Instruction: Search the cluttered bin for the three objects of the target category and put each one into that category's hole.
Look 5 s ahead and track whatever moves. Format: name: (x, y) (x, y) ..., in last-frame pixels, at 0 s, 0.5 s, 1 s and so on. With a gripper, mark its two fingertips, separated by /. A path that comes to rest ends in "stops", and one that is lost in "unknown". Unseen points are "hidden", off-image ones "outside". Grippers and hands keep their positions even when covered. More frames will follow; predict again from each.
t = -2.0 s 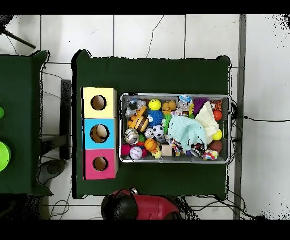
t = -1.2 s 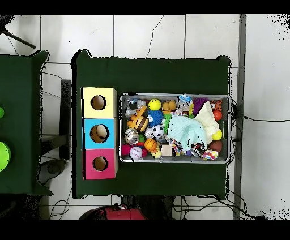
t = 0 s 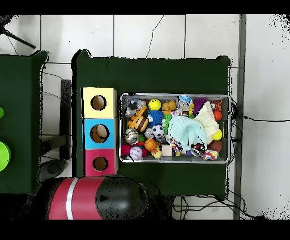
gripper: (131, 198)/(131, 198) (133, 202)/(133, 202) (134, 202)/(134, 202) (134, 204)/(134, 204) (133, 205)/(133, 205) (132, 201)/(132, 201) (134, 197)/(134, 197) (136, 200)/(136, 200) (140, 195)/(140, 195) (142, 194)/(142, 194) (143, 194)/(143, 194)

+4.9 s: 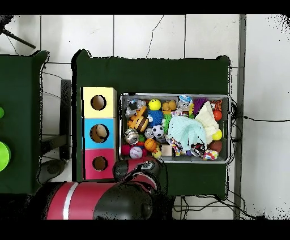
gripper: (142, 194)/(142, 194) (143, 195)/(143, 195) (141, 197)/(141, 197) (139, 200)/(139, 200) (138, 202)/(138, 202) (141, 198)/(141, 198) (139, 194)/(139, 194) (135, 195)/(135, 195) (132, 195)/(132, 195) stops

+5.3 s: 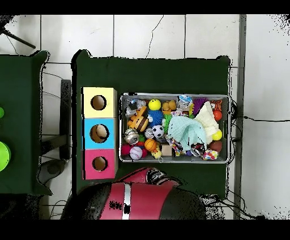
gripper: (129, 194)/(129, 194) (125, 181)/(125, 181) (119, 176)/(119, 176) (122, 173)/(122, 173) (122, 169)/(122, 169) (124, 170)/(124, 170) (124, 171)/(124, 171) (125, 169)/(125, 169) (126, 163)/(126, 163) (129, 162)/(129, 162) (131, 162)/(131, 162)

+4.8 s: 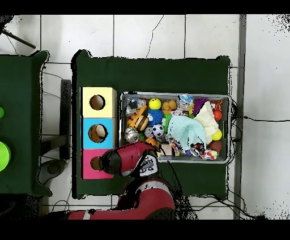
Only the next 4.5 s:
gripper: (130, 161)/(130, 161) (131, 162)/(131, 162) (131, 159)/(131, 159) (130, 155)/(130, 155) (126, 155)/(126, 155) (124, 154)/(124, 154) (120, 154)/(120, 154) stops

